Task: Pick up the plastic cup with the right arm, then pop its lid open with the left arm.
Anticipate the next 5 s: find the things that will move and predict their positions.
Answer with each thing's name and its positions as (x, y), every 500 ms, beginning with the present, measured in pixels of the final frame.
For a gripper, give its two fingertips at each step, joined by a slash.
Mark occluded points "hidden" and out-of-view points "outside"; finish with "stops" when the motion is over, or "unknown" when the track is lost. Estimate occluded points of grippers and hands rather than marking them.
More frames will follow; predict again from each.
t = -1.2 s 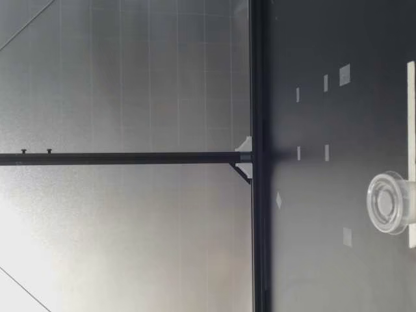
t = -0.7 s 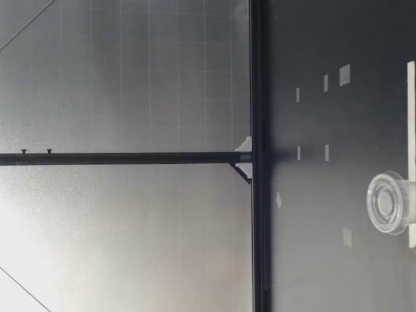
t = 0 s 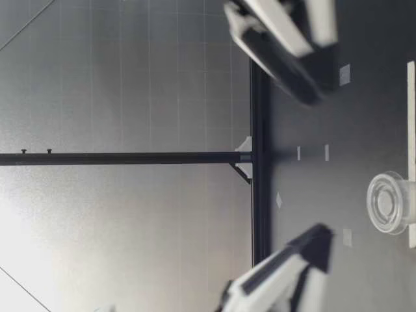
clear plastic cup: (396, 203) (396, 203) (396, 203) (394, 199) (394, 198) (398, 202) (398, 204) (396, 204) (309, 177) (191, 144) (198, 159)
clear plastic lid: (386, 203) (386, 203) (386, 203) (386, 200) (386, 200) (392, 210) (394, 216) (393, 217) (299, 187) (174, 151) (192, 171)
left gripper: (329, 231)/(320, 226) (368, 223)/(358, 216) (379, 223)/(369, 217) (387, 224)/(379, 219) (391, 225)/(383, 219) (396, 226)/(387, 221) (398, 228)/(389, 222) (398, 228)/(388, 222) (302, 240)/(300, 237) (165, 245)/(187, 244) (123, 202)/(201, 189)
right gripper: (332, 90)/(314, 103) (405, 155)/(379, 153) (415, 185)/(397, 177) (415, 193)/(403, 184) (415, 202)/(403, 188) (415, 207)/(400, 190) (415, 204)/(398, 188) (415, 201)/(400, 188) (330, 174)/(320, 168) (217, 142)/(211, 144) (229, 161)/(214, 158)

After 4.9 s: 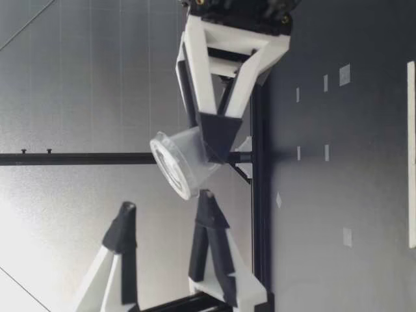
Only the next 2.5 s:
clear plastic cup: (188, 160) (240, 157) (199, 143) (158, 130) (153, 128) (156, 129)
clear plastic lid: (172, 166) (274, 189) hidden hidden hidden hidden
left gripper: (129, 203)/(205, 191) (99, 196)/(184, 179) (141, 202)/(184, 183) (183, 207)/(185, 188) (196, 208)/(189, 189) (198, 208)/(191, 189)
right gripper: (217, 162)/(203, 159) (274, 160)/(255, 157) (230, 145)/(224, 150) (185, 129)/(193, 142) (180, 127)/(189, 141) (184, 127)/(193, 142)

